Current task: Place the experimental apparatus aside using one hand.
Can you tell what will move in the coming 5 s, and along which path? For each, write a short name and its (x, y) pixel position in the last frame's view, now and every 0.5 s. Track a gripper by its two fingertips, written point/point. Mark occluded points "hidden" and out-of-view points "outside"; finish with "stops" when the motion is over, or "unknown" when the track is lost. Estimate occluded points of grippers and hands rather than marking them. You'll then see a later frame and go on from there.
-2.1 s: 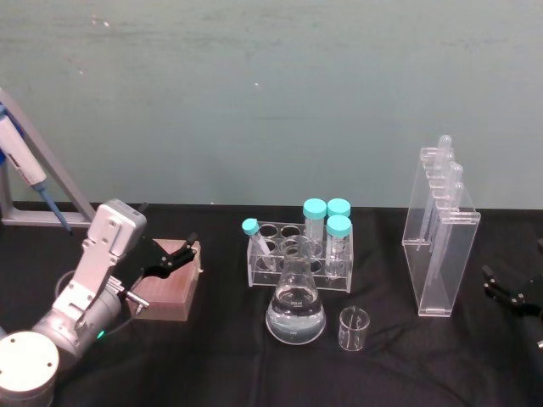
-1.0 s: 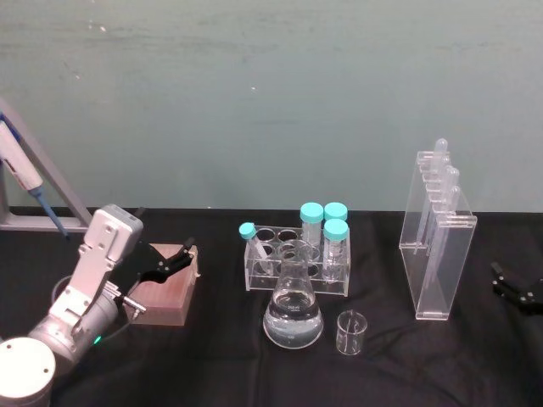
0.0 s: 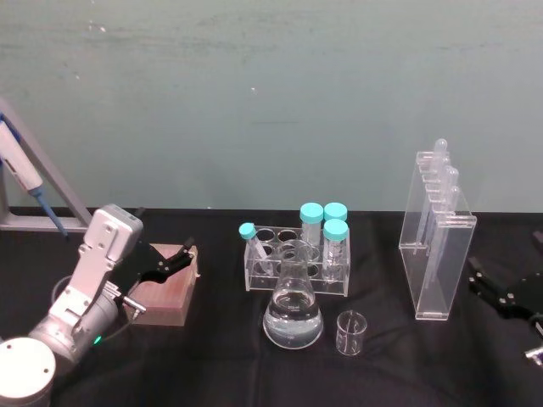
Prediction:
robot's right gripper: (481, 261)/(541, 238) (455, 245)/(517, 224) (442, 228)/(505, 212) (439, 211)/(501, 199) (434, 210)/(495, 199) (431, 206)/(491, 196) (425, 207)/(483, 198) (421, 202)/(478, 193) (420, 200)/(477, 191) stops

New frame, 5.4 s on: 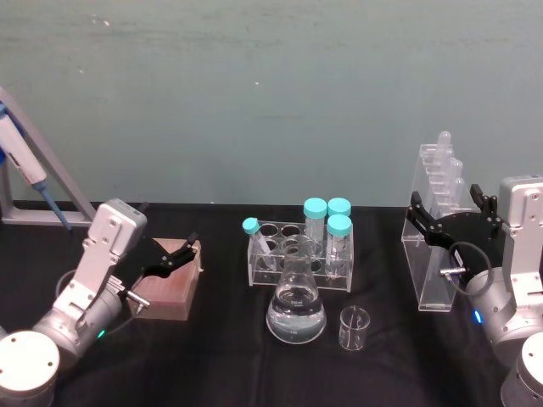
clear acrylic dropper rack: (438, 226) (435, 226) (432, 226) (432, 226) (434, 224) (448, 220) (470, 216) (490, 213) (509, 213) (525, 216) (535, 220)
robot's right gripper: (417, 200)/(473, 193) (418, 200)/(474, 193) (427, 198)/(464, 193) (428, 198)/(462, 193) (429, 195)/(463, 190) (437, 190)/(471, 185) (463, 186)/(499, 182) (491, 184)/(528, 181) (518, 183)/outside outside outside

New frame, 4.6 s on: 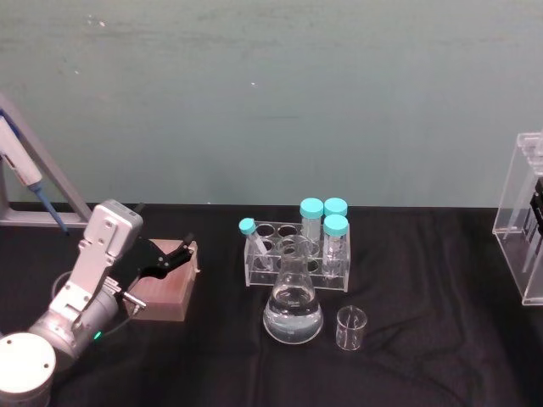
clear acrylic dropper rack: (528, 216) (535, 221) (537, 225) (538, 227) (537, 229) (537, 231) stops

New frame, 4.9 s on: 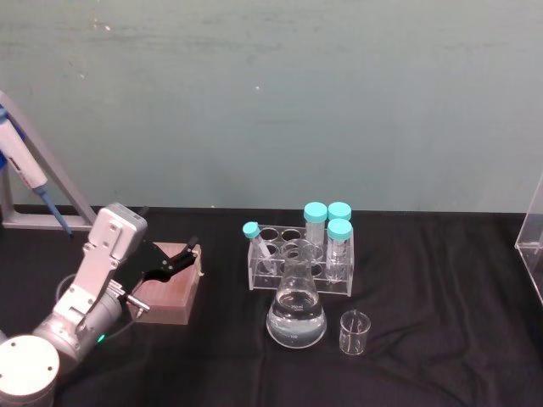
robot's right gripper: outside outside (537, 153)/outside (464, 179)/(518, 151) (413, 227)/(455, 192) (383, 272)/(415, 233) (361, 303)/(387, 260) (346, 315)/(369, 273) (340, 324)/(361, 280) (339, 330)/(359, 287) (338, 339)/(357, 296)

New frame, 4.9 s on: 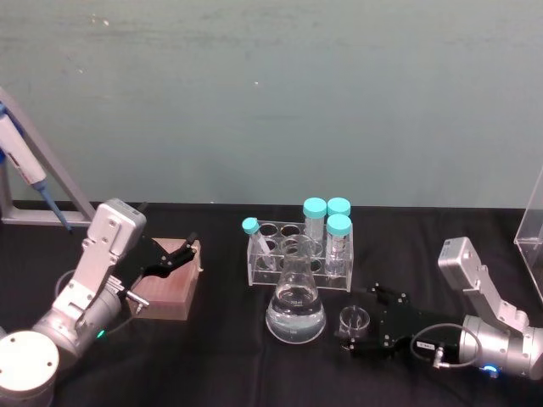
small glass beaker: (353, 329) (353, 329) (353, 329) (353, 329) (353, 329) (353, 329) (350, 329) (358, 316) (365, 303) (377, 287) (410, 260)
robot's right gripper: (339, 337)/(358, 294) (337, 342)/(356, 299) (335, 344)/(353, 302) (336, 343)/(354, 301) (336, 343)/(354, 300) (336, 343)/(354, 301) (339, 333)/(349, 309) (340, 332)/(349, 310) (345, 314)/(356, 292) (360, 288)/(375, 267) (394, 243)/(414, 227)

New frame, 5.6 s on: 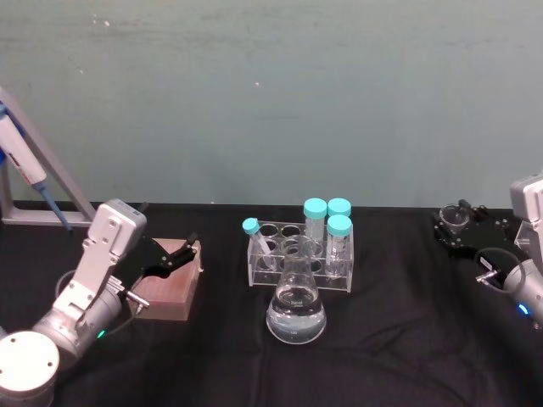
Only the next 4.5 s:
small glass beaker: (452, 225) (466, 223) (476, 222) (485, 224) (492, 232) (499, 240) (498, 240) (500, 243) (500, 246) (498, 247)
robot's right gripper: (436, 219)/(460, 208) (454, 213)/(480, 205) (459, 210)/(486, 202) (472, 211)/(499, 206) (485, 222)/(512, 218) (488, 227)/(515, 223) (487, 227)/(513, 223) (489, 229)/(515, 226) (489, 235)/(515, 232) (486, 239)/(513, 235)

